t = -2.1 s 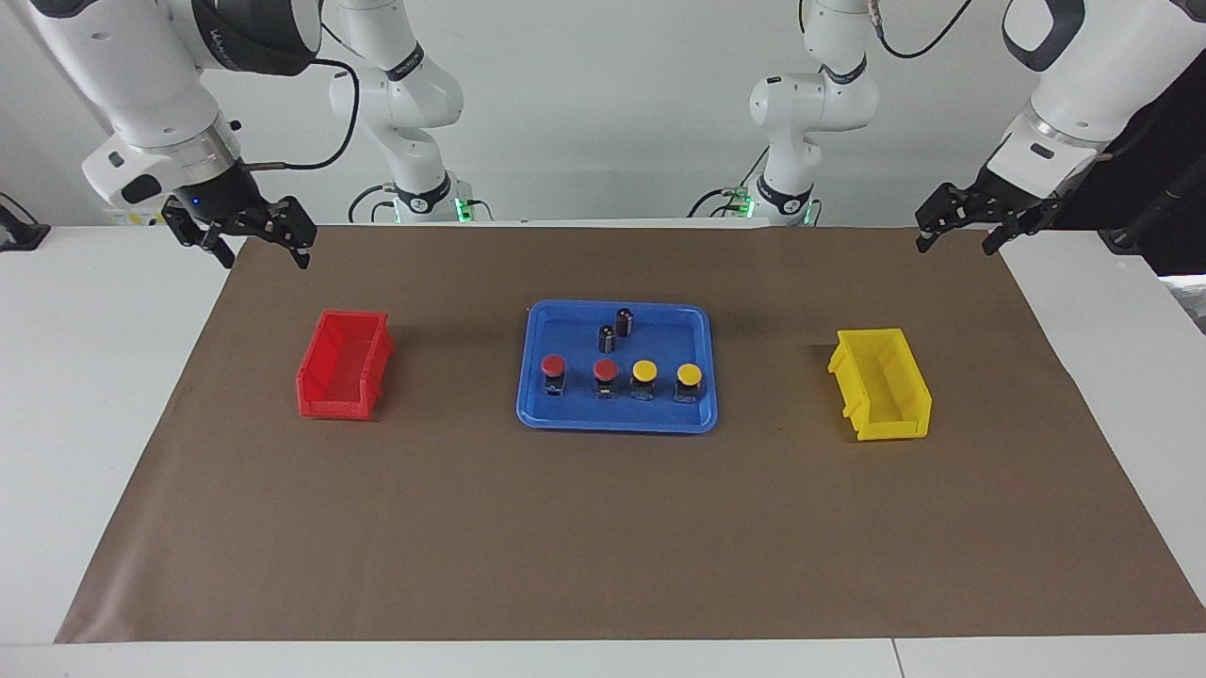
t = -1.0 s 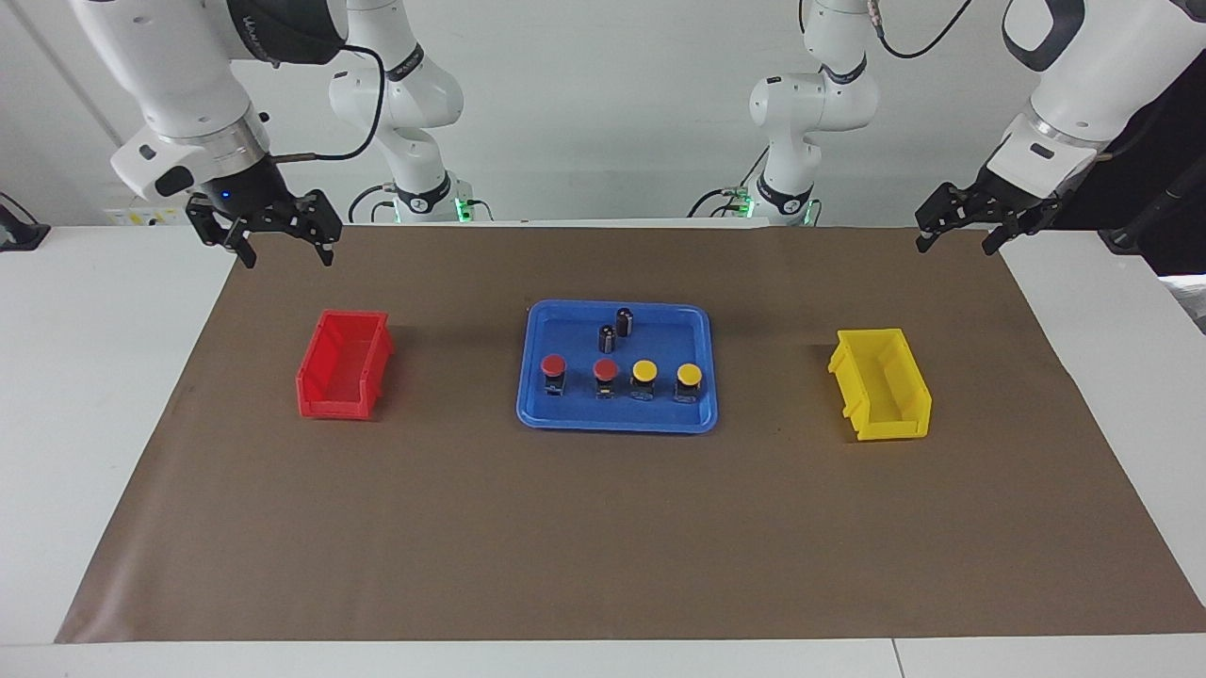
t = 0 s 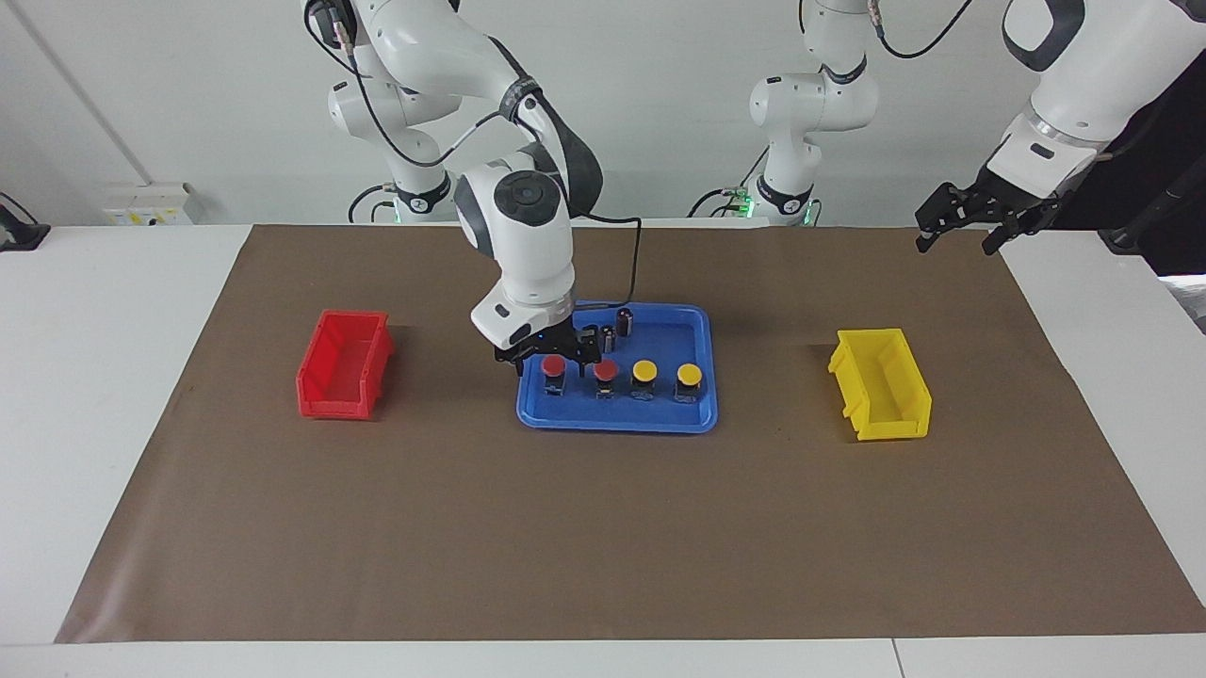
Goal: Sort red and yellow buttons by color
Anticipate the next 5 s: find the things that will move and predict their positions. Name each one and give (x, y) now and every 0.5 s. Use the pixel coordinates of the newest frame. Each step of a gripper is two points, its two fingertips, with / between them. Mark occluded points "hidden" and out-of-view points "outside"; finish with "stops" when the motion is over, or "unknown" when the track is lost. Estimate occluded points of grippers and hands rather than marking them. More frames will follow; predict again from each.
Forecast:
red push button: (554, 375) (554, 375) (554, 375) (554, 375) (554, 375) (462, 341) (337, 320) (342, 328) (345, 335) stops
yellow push button: (688, 382) (688, 382) (688, 382) (688, 382) (688, 382) (688, 382) (688, 382) (688, 382) (688, 382) (757, 363) (873, 331)
robot's left gripper: (925, 248)/(987, 249) (925, 248)/(987, 249) (925, 248)/(987, 249) (923, 247)/(985, 250) (936, 250)/(1001, 253) (909, 267)/(973, 265) (700, 330)/(753, 325) (671, 372)/(713, 367) (669, 383)/(706, 378) (688, 361)/(710, 357) (866, 324)/(892, 322)
robot's right gripper: (524, 372)/(580, 374) (527, 368)/(580, 369) (526, 366)/(573, 366) (537, 370)/(573, 369) (544, 371)/(566, 371) (451, 325)/(478, 325) (319, 314)/(344, 310) (324, 322)/(348, 317) (332, 333)/(354, 329) (341, 337)/(363, 333) (336, 337)/(367, 331)

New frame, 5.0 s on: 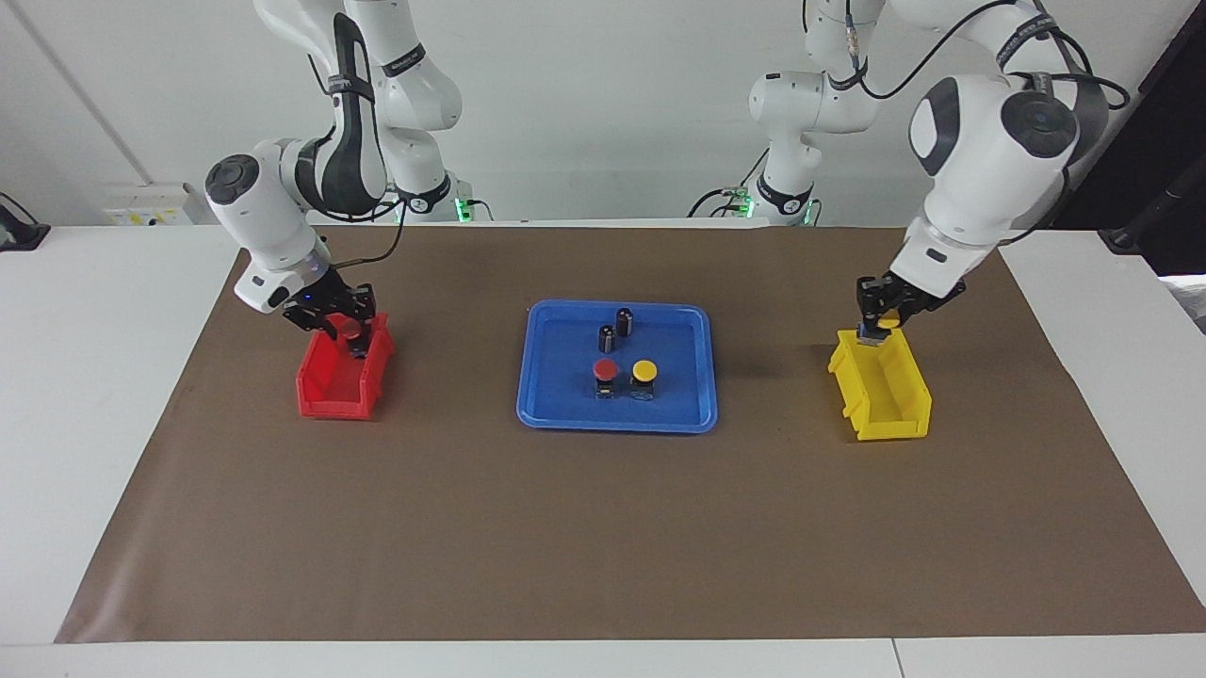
red push button: (605, 379) (605, 379) (605, 379) (605, 379) (605, 379) (605, 379) (605, 379) (551, 357) (403, 334) (328, 339) (333, 357)
yellow push button: (878, 330) (891, 353) (879, 370) stops
robot's left gripper: (873, 325)/(898, 323) (889, 350)/(912, 346) (875, 370)/(895, 366) (869, 375)/(891, 371) (885, 355)/(915, 350) (920, 260)/(972, 255) (917, 248)/(980, 247) (920, 253)/(985, 253) (759, 319)/(817, 313) (645, 373)/(697, 365) (622, 376)/(671, 368)
robot's right gripper: (336, 337)/(368, 331) (328, 327)/(359, 320) (476, 320)/(513, 317) (590, 359)/(629, 357) (588, 372)/(626, 370) (585, 376)/(621, 375) (591, 378)/(616, 376) (563, 368)/(587, 368) (351, 312)/(378, 310) (307, 334)/(332, 330) (316, 354)/(341, 350)

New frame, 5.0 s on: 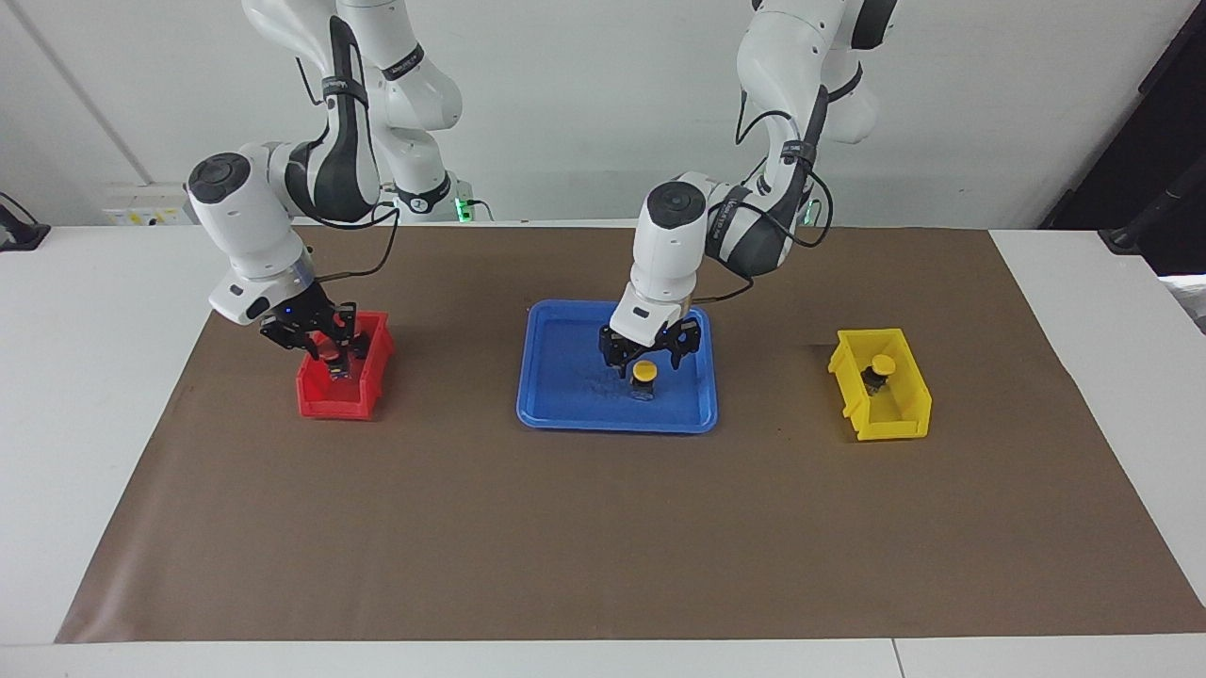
yellow push button: (644, 379) (650, 369) (719, 355) (867, 371) (900, 394) (894, 405) stops
robot's left gripper: (622, 376)/(671, 368) (627, 383)/(649, 378) (702, 351)/(726, 345) (890, 369)/(913, 364) (894, 393)/(913, 385) (890, 407)/(907, 399) (888, 410)/(905, 402) (886, 411)/(905, 402) (880, 411)/(900, 401) (881, 411)/(915, 395) (907, 370)/(957, 355)
robot's right gripper: (317, 355)/(341, 351) (330, 367)/(353, 363) (328, 368)/(359, 363) (320, 361)/(353, 355) (266, 309)/(329, 298) (226, 254)/(296, 251) stops

